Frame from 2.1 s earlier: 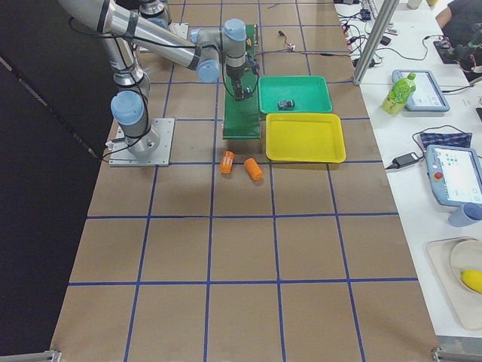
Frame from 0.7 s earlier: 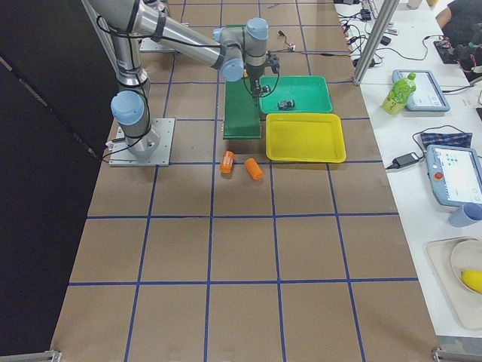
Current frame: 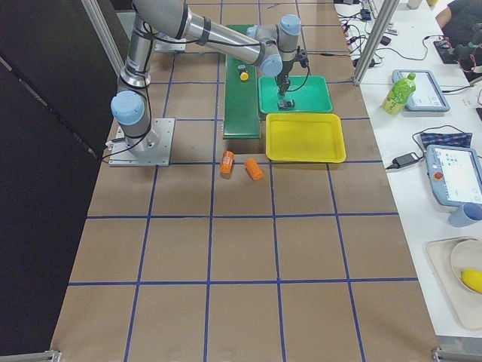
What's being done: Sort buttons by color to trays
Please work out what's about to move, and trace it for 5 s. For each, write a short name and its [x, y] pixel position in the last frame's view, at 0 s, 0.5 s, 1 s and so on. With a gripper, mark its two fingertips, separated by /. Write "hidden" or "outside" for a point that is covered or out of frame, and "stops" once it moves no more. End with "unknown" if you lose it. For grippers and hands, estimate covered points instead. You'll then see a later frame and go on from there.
yellow-capped push button: [243, 73] [243, 75] [243, 78] [243, 80] [243, 82] [243, 85] [243, 88] [243, 90] [244, 93] [244, 95] [244, 97]
robot's right gripper: [278, 85]/[281, 92] [272, 77]/[277, 90] [255, 78]/[258, 92] [231, 88]/[235, 103] [229, 91]/[241, 103] [227, 92]/[244, 99] [228, 94]/[248, 97] [232, 99]/[251, 102] stops

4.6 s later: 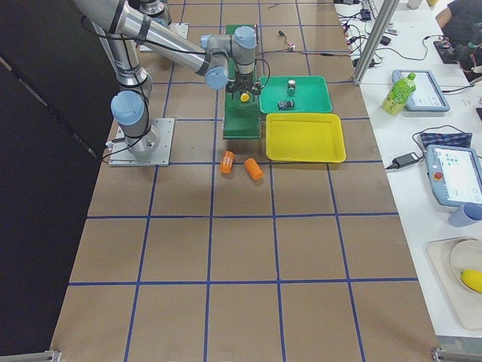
yellow-capped push button: [244, 95] [244, 97] [243, 100] [246, 102] [258, 100] [275, 114] [288, 130] stops
yellow-capped push button: hidden hidden hidden hidden [245, 83] hidden hidden hidden [245, 91] stops
robot's right gripper: [234, 97]/[253, 99] [234, 98]/[253, 100] [235, 99]/[251, 101] [242, 101]/[248, 101] [259, 99]/[266, 100] [277, 121]/[284, 121] [273, 118]/[290, 121] [258, 96]/[274, 106] [245, 84]/[256, 97] [238, 82]/[242, 96] [235, 90]/[239, 102]

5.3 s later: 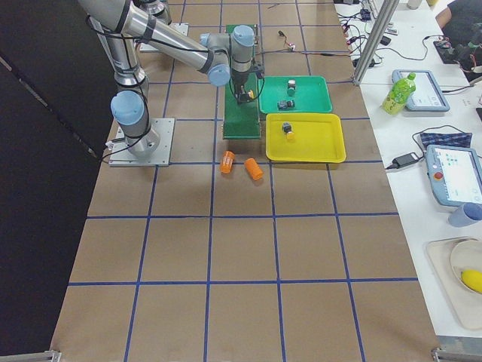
yellow-capped push button: [246, 96] [259, 97] [273, 99] [287, 125] [291, 143] stops
robot's right gripper: [236, 93]/[239, 103] [244, 92]/[247, 98] [262, 101]/[266, 107] [281, 126]/[284, 133] [284, 125]/[289, 137] [278, 105]/[285, 121] [256, 66]/[259, 80] [238, 43]/[239, 56] [241, 40]/[242, 54] stops

